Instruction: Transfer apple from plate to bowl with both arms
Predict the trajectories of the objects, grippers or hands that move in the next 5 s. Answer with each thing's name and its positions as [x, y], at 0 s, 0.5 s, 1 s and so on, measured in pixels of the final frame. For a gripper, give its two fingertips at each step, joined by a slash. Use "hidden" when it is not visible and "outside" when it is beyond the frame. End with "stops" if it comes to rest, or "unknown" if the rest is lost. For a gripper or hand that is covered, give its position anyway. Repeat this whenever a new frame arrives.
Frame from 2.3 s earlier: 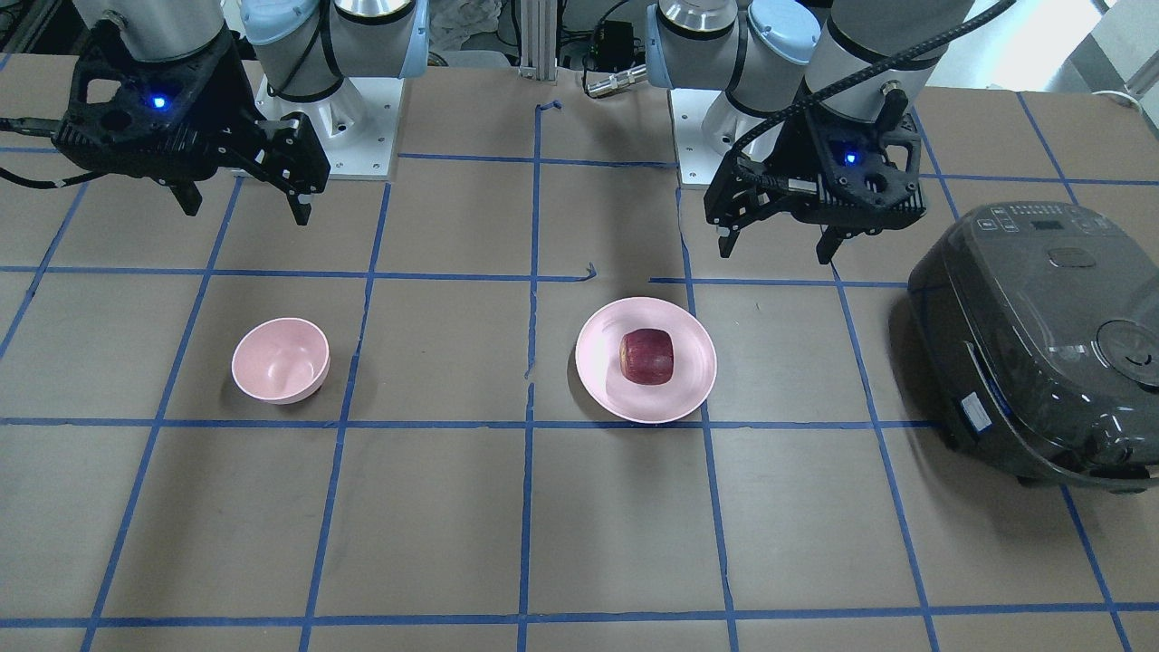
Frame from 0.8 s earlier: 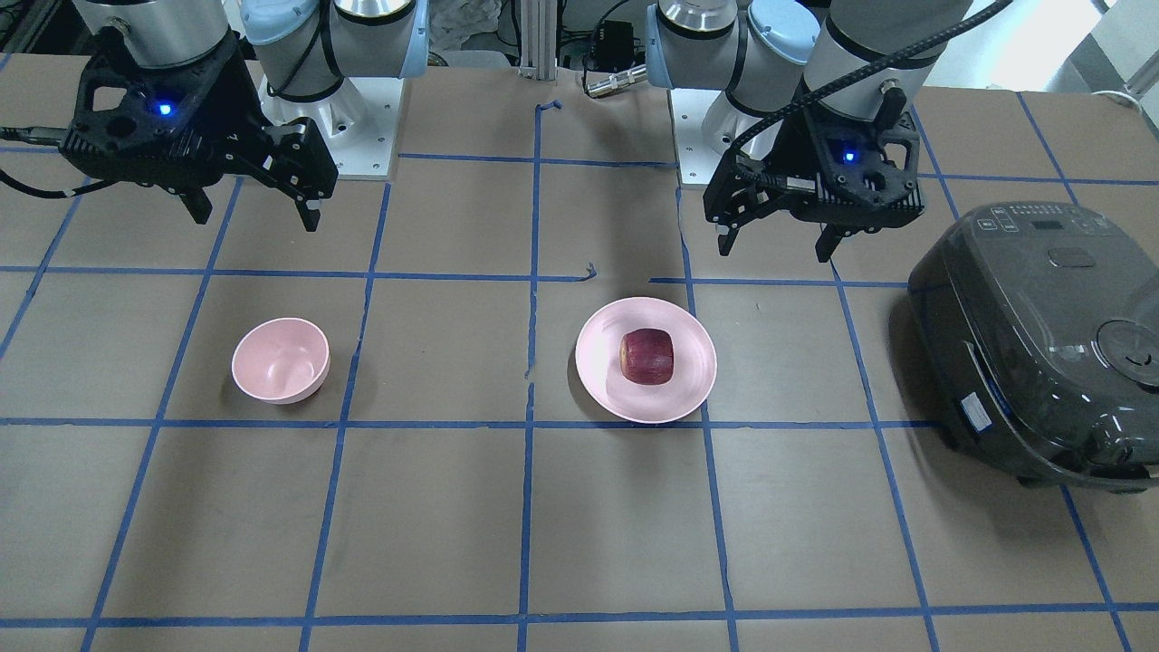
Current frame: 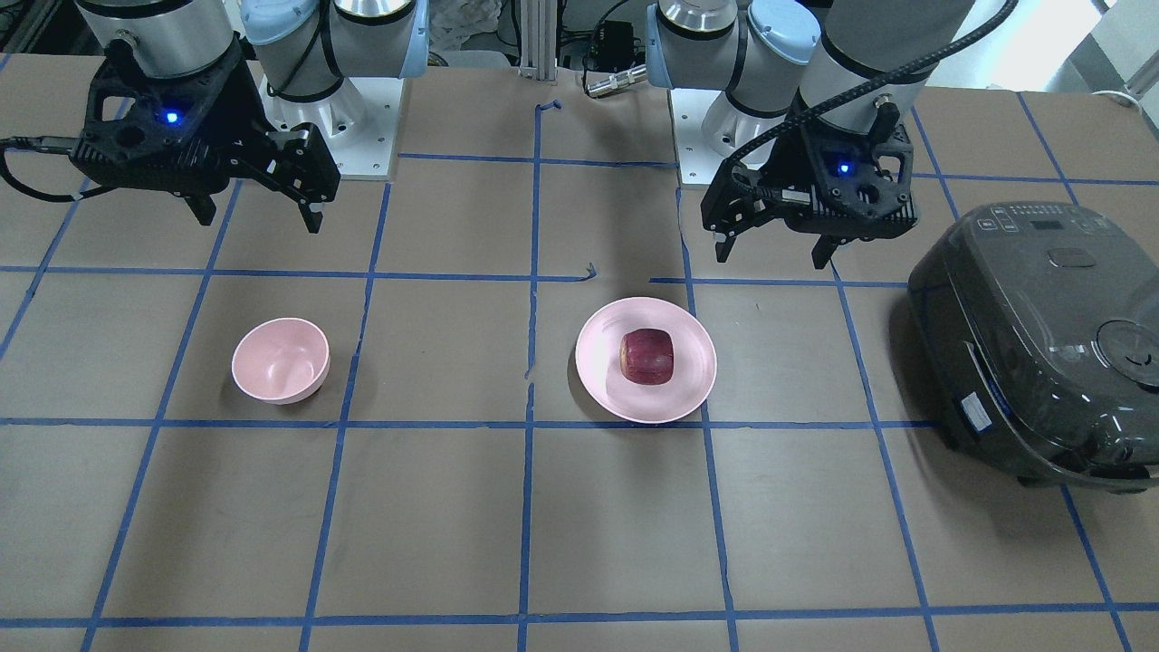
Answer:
red apple: [646, 355] [646, 355] [646, 355] [646, 355] [646, 355] [645, 357] [641, 361] [637, 364] [631, 367] [623, 368] [584, 362]
small pink bowl: [281, 360] [281, 360] [281, 360] [281, 360] [281, 360] [279, 362] [276, 364] [273, 367] [334, 366] [430, 364] [435, 362]
robot's left gripper: [810, 264]/[722, 259] [807, 268]/[720, 263] [757, 334]/[681, 331] [696, 359]/[630, 358] [681, 360]/[619, 358] [671, 356]/[614, 354] [665, 360]/[620, 358] [660, 364]/[614, 361] [657, 365]/[610, 361] [644, 364]/[598, 362] [612, 357]/[566, 355]
robot's right gripper: [311, 225]/[214, 218] [256, 233]/[154, 230] [97, 233]/outside [129, 259]/[35, 264] [208, 357]/[135, 360] [233, 363]/[166, 366] [258, 368]/[203, 368] [236, 373]/[230, 373] [296, 381]/[293, 381] [394, 368]/[390, 368] [403, 360]/[400, 360]

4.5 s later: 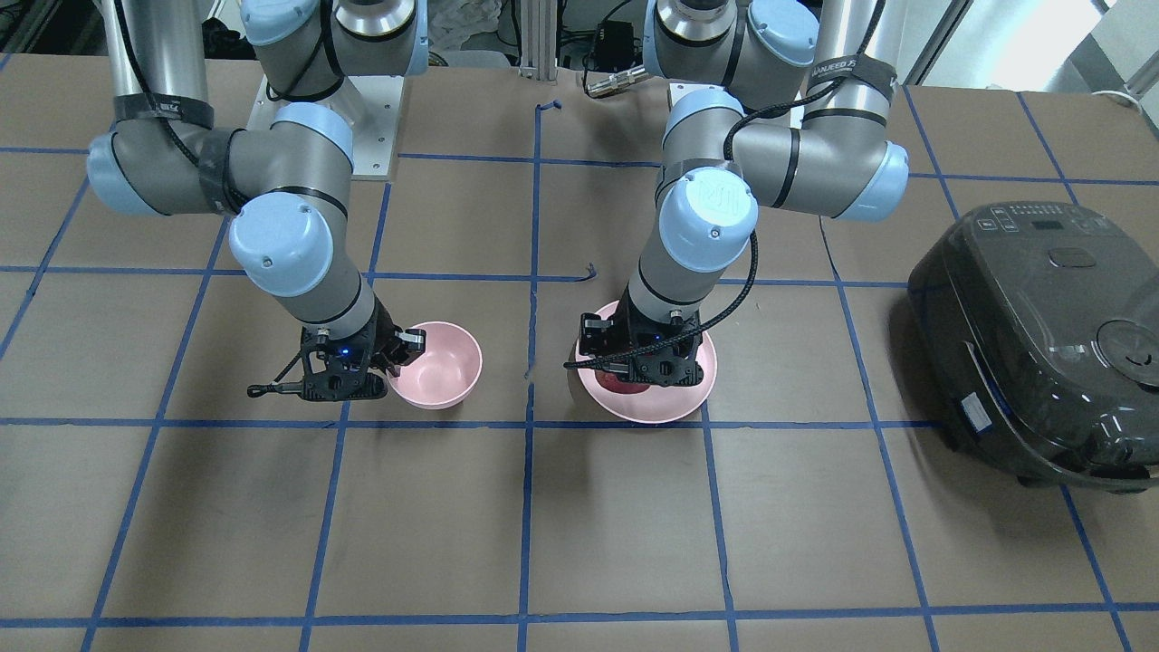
red apple: [623, 368] [582, 362] [541, 356] [500, 352] [462, 355] [437, 363] [431, 370] [432, 367] stops
robot's left gripper: [643, 364]/[597, 362] [610, 357]/[564, 354] [560, 349]/[513, 347] [523, 345]/[475, 344] [485, 348]/[438, 347] [460, 357]/[413, 357] [461, 357]/[402, 357] [492, 370]/[423, 360] [645, 346]/[571, 335] [826, 269]/[740, 268] [853, 234]/[765, 241]
robot's right gripper: [395, 368]/[391, 368] [403, 360]/[400, 360] [403, 364]/[375, 365] [378, 338]/[298, 338] [347, 273]/[252, 273] [339, 264]/[239, 264] [334, 264]/[232, 264] stops

